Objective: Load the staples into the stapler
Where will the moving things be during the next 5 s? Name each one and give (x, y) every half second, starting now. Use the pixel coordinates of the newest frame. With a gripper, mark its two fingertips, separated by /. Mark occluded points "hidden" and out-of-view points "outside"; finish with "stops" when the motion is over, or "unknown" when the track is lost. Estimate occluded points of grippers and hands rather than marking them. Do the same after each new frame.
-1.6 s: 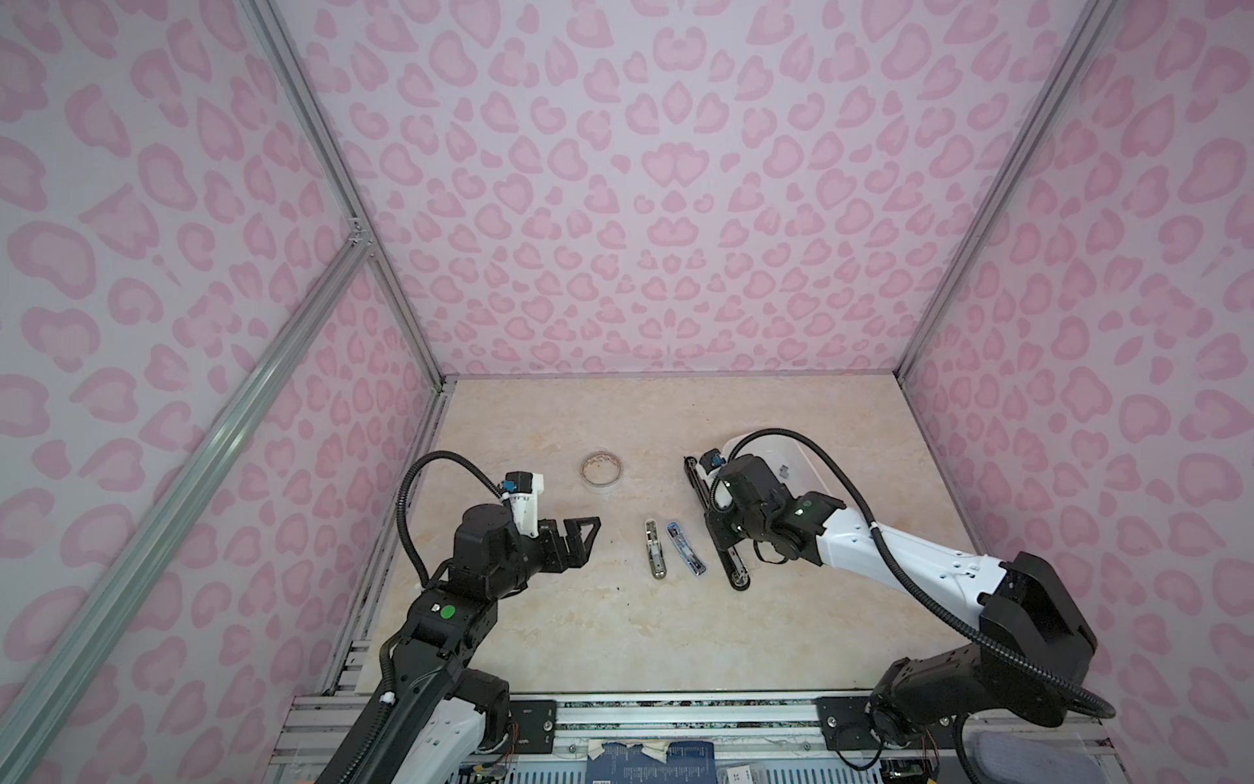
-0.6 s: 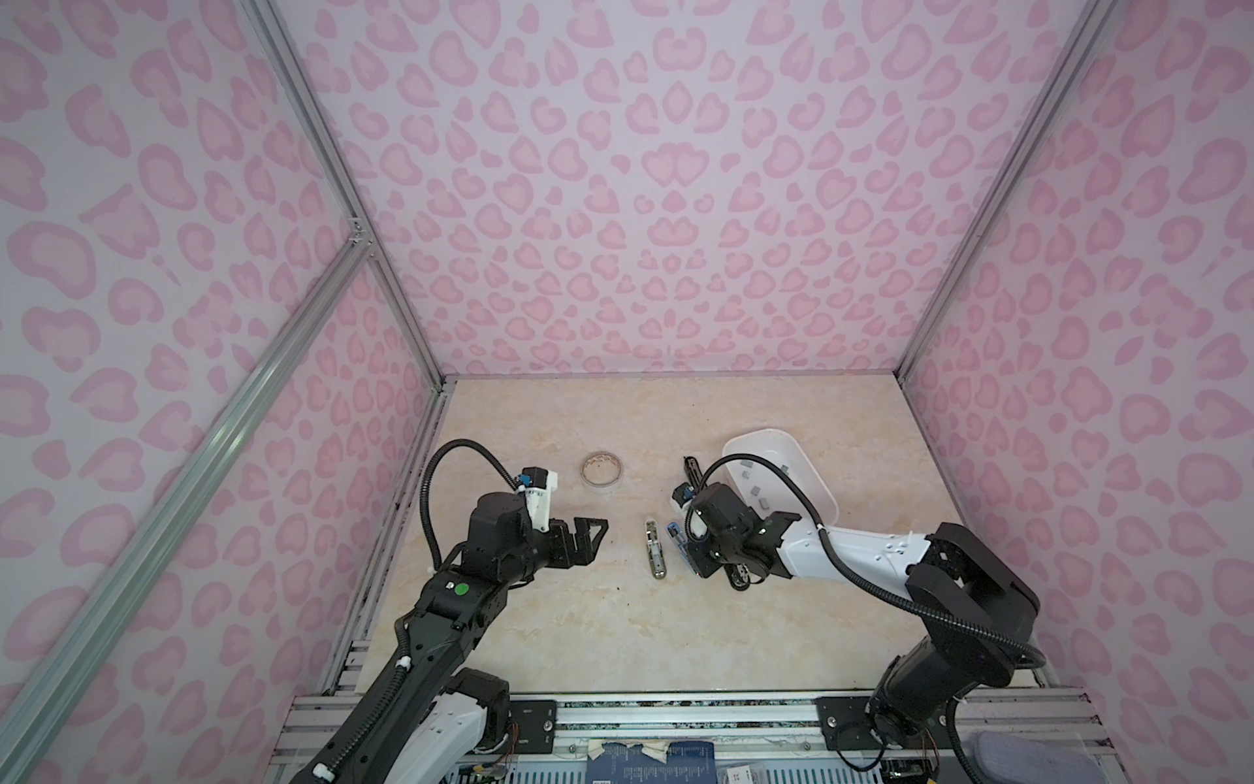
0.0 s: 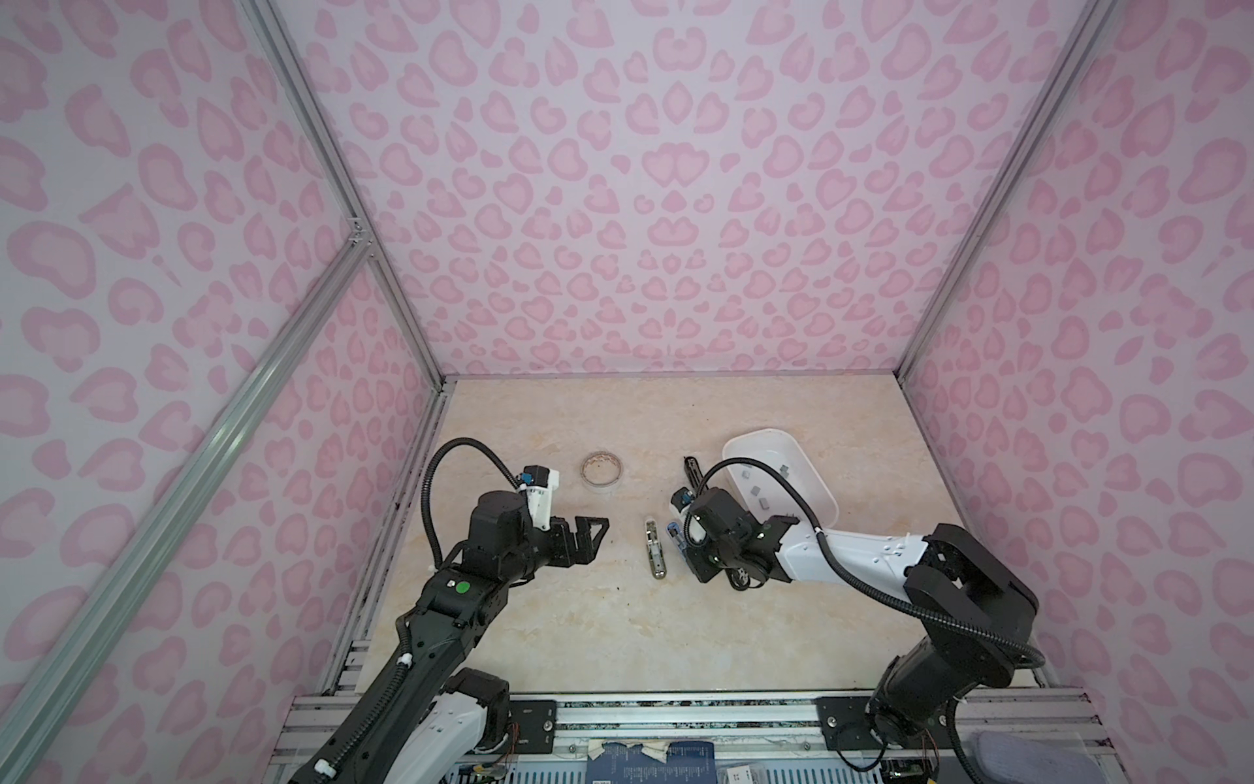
robot's left gripper: (566, 521)/(607, 523) (565, 521)/(607, 522) (564, 520)/(606, 522) (564, 520)/(606, 522) (564, 520)/(606, 522) (565, 521)/(607, 522) (564, 520)/(607, 522) (551, 519)/(596, 521) (530, 511)/(579, 510) stops
robot's right gripper: (688, 552)/(690, 550) (687, 555)/(690, 553) (688, 555)/(691, 553) (688, 556)/(691, 554) (690, 562)/(693, 560) (691, 568)/(700, 561) (692, 547)/(702, 541) (760, 462)/(771, 462) (751, 463)/(768, 458) (740, 457)/(754, 451) (741, 463)/(754, 457)

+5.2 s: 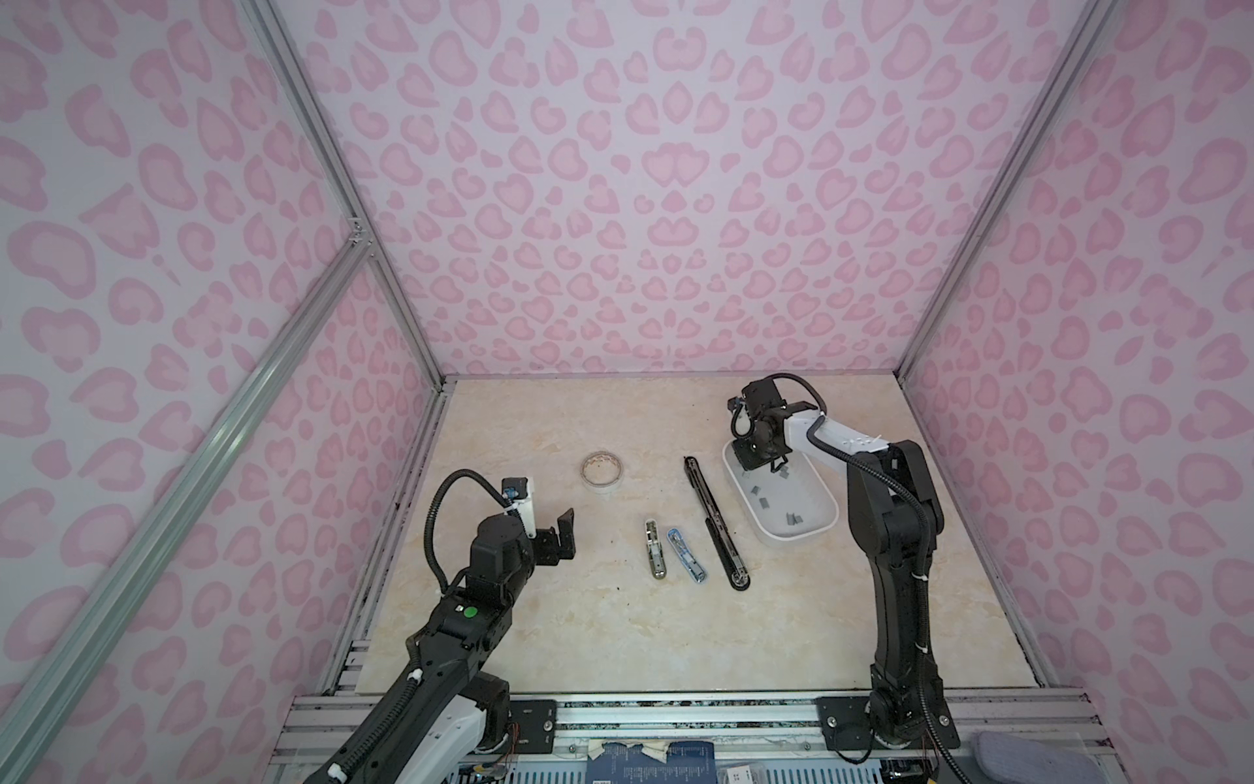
robot's left gripper: (520, 510)/(571, 511) (520, 511)/(571, 512) (521, 510)/(572, 511) (522, 510)/(573, 512) (522, 510)/(573, 512) (523, 510)/(573, 512) (523, 509)/(572, 510) (539, 518)/(585, 512) (538, 527)/(583, 520) stops
robot's right gripper: (745, 460)/(754, 456) (754, 461)/(764, 458) (759, 471)/(769, 468) (757, 470)/(764, 468) (756, 469)/(762, 468) (758, 469)/(761, 468) (767, 473)/(771, 473) (717, 478)/(721, 477) (668, 542)/(672, 540) (653, 546)/(657, 545) (651, 549)/(655, 548)

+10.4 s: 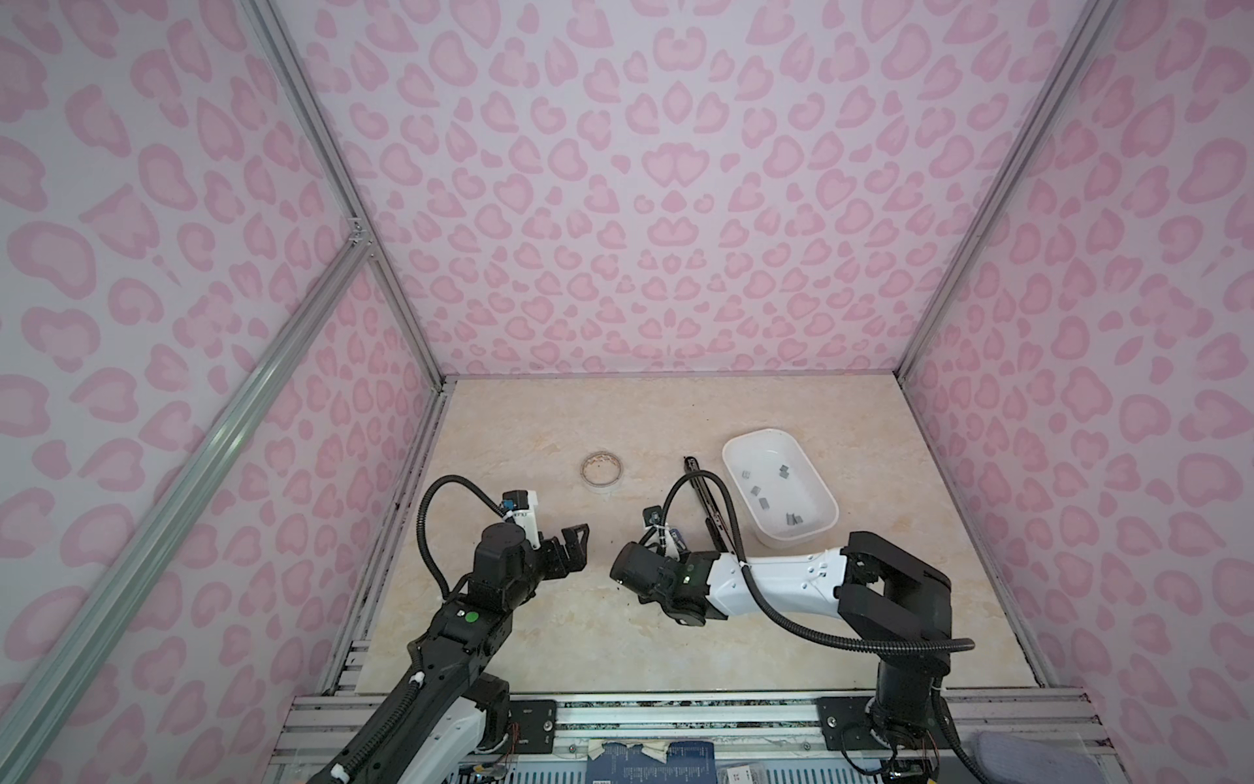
robot's left gripper: (543, 534)/(587, 527) (543, 535)/(587, 528) (543, 535)/(587, 528) (543, 535)/(587, 528) (545, 535)/(588, 528) (545, 535)/(588, 528) (545, 535)/(588, 528) (545, 534)/(588, 528) (596, 531)/(636, 538) (613, 564)/(645, 573) (621, 565)/(640, 571)
robot's right gripper: (651, 562)/(661, 560) (652, 565)/(661, 563) (657, 565)/(658, 565) (656, 566)/(656, 565) (657, 567)/(664, 565) (654, 567)/(661, 565) (657, 571)/(663, 569) (663, 554)/(665, 554) (776, 506)/(777, 506) (797, 505)/(798, 506) (779, 502)/(788, 504)

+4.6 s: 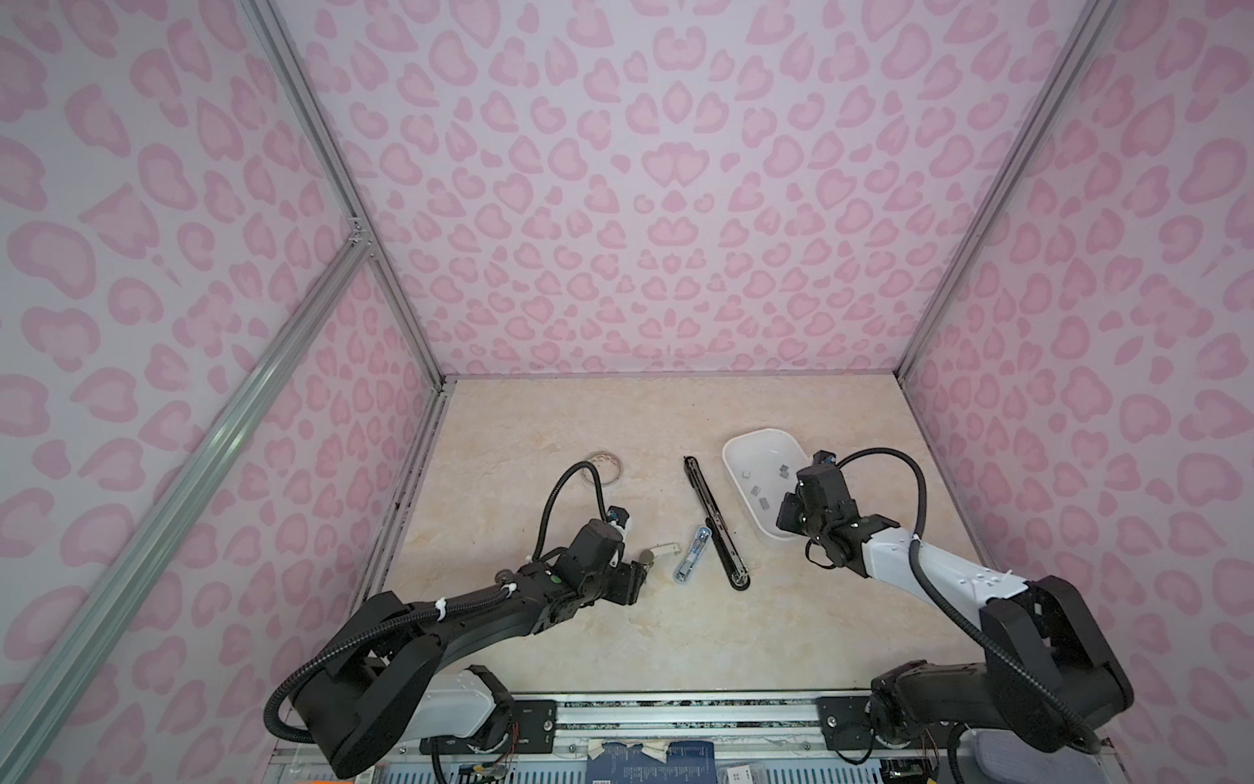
small beige stapler: (654, 557) (654, 553) (656, 540) (656, 530) (655, 524) (652, 523) stops
robot's left gripper: (615, 565)/(645, 575) (623, 565)/(640, 570) (637, 557)/(640, 558) (636, 553)/(638, 553) (638, 548)/(641, 548) (640, 542)/(642, 541) (639, 542)/(642, 541) (617, 548)/(633, 544) (570, 548)/(595, 541) (556, 560)/(584, 553) (563, 519)/(596, 515)
robot's right gripper: (792, 506)/(792, 506) (778, 501)/(788, 503) (769, 496)/(782, 498) (710, 499)/(730, 495) (672, 516)/(695, 508) (651, 508)/(681, 507) (645, 497)/(656, 498) (638, 503)/(647, 503) (636, 508)/(647, 506) (627, 505)/(655, 500) (749, 439)/(771, 440)

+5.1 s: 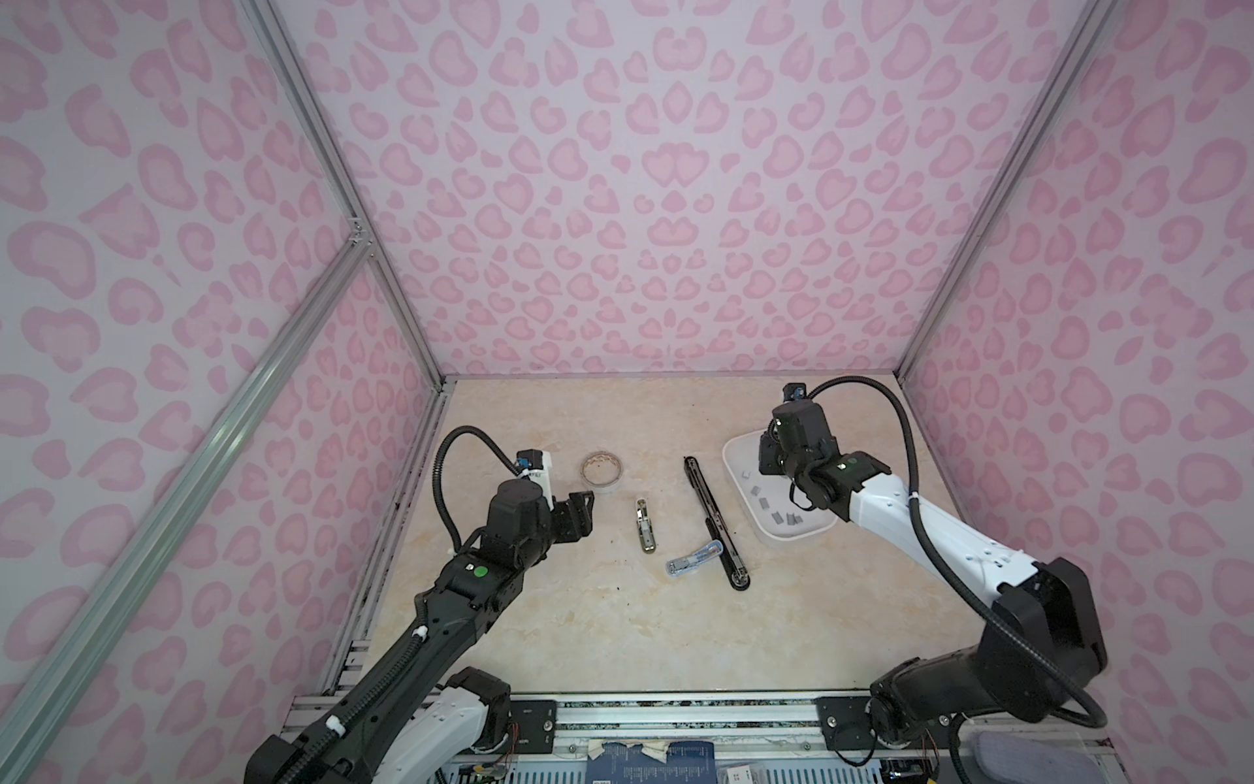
robot's left gripper: (556, 499)/(592, 495) (491, 495)/(535, 484) (489, 490)/(526, 481) (489, 492)/(528, 483) (493, 491)/(530, 483) (493, 492)/(530, 484) (497, 491)/(533, 484) (497, 491)/(534, 483) (498, 490)/(534, 482) (498, 487)/(537, 479) (498, 497)/(538, 489)
robot's right gripper: (765, 441)/(786, 441) (769, 455)/(787, 451) (749, 460)/(765, 456) (742, 472)/(759, 468) (746, 476)/(763, 472) (739, 472)/(758, 468) (750, 475)/(764, 472) stops

